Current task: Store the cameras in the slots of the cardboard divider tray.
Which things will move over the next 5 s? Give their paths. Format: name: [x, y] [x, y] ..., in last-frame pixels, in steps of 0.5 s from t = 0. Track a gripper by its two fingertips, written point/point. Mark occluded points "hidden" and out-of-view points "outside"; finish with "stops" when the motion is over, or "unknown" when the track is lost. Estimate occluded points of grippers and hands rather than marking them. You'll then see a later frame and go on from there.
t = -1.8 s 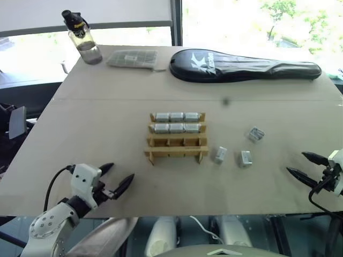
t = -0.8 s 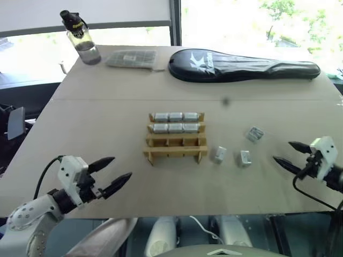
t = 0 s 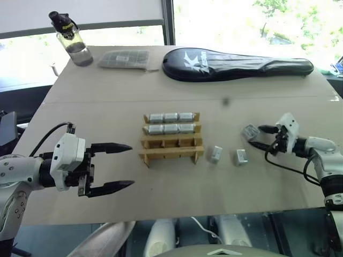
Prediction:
small silver wrapped camera: [251, 133] [252, 133] [253, 133] [251, 125] [216, 119] [181, 132] [179, 136] [180, 135] [179, 135] stops
left gripper: [133, 148]/[135, 182] [132, 148]/[134, 181] [131, 147]/[134, 180] [133, 132]/[136, 165] [153, 109]/[158, 136] [170, 107]/[175, 129] [172, 124]/[172, 131] [172, 124]/[172, 136] [172, 124]/[172, 137] [172, 125]/[171, 136] [171, 127]/[171, 135]
right gripper: [258, 127]/[248, 142] [254, 127]/[243, 140] [254, 127]/[243, 137] [252, 119]/[244, 130] [213, 110]/[212, 126] [174, 121]/[181, 136] [171, 126]/[179, 139] [171, 126]/[180, 139] [171, 124]/[180, 141] [171, 122]/[180, 143] [171, 119]/[181, 146]

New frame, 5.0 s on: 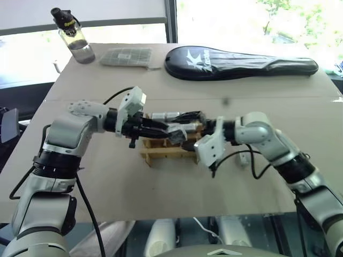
small silver wrapped camera: [177, 134] [160, 136] [157, 139] [157, 140] [156, 140] [157, 141] [160, 141] [160, 141] [159, 141] stops
small silver wrapped camera: [243, 158] [245, 158] [245, 158] [245, 158] [245, 158] [245, 158] [245, 158] [245, 158] [243, 157] [241, 157] [244, 148]
left gripper: [171, 127]/[171, 135] [155, 129]/[154, 138] [152, 132]/[151, 142] [152, 133]/[151, 143] [152, 133]/[151, 143] [154, 131]/[153, 147] [158, 126]/[156, 151] [152, 121]/[151, 150] [140, 132]/[138, 163] [130, 141]/[128, 173] [130, 139]/[128, 171]
right gripper: [171, 119]/[181, 146] [246, 136]/[244, 164] [277, 152]/[280, 185] [285, 156]/[287, 190] [289, 157]/[289, 191] [290, 156]/[288, 189] [287, 153]/[280, 181] [269, 144]/[249, 156] [257, 151]/[242, 158] [247, 157]/[237, 159] [249, 148]/[240, 152]

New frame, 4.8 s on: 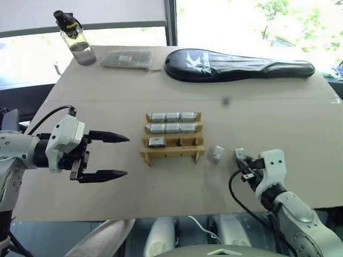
small silver wrapped camera: [241, 156] [223, 142] [184, 130] [176, 133] [172, 140] stops
left gripper: [130, 140]/[128, 173] [127, 138]/[128, 170] [123, 136]/[127, 167] [119, 140]/[124, 171] [118, 140]/[123, 170] [119, 138]/[125, 168] [121, 137]/[127, 166] [125, 136]/[129, 165] stops
right gripper: [246, 156]/[236, 159] [227, 140]/[221, 146] [186, 125]/[187, 135] [178, 126]/[179, 136] [174, 133]/[175, 145] [176, 131]/[178, 147] [187, 131]/[194, 151] [206, 139]/[218, 155] [214, 146]/[229, 159] [213, 148]/[224, 158] [212, 150]/[220, 158]

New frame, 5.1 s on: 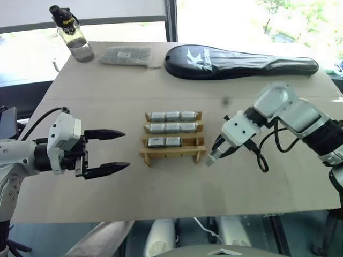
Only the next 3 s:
small silver wrapped camera: [213, 157] [204, 144] [197, 136] [193, 137] [191, 139] [190, 141] [189, 142]
left gripper: [126, 134]/[130, 164] [129, 132]/[133, 161] [130, 129]/[134, 158] [131, 130]/[135, 158] [129, 131]/[134, 158] [129, 131]/[133, 159] [121, 137]/[130, 163]
right gripper: [212, 150]/[219, 158] [203, 139]/[209, 147] [197, 131]/[201, 139] [193, 132]/[196, 141] [192, 134]/[194, 143] [192, 131]/[196, 146] [225, 131]/[224, 150]

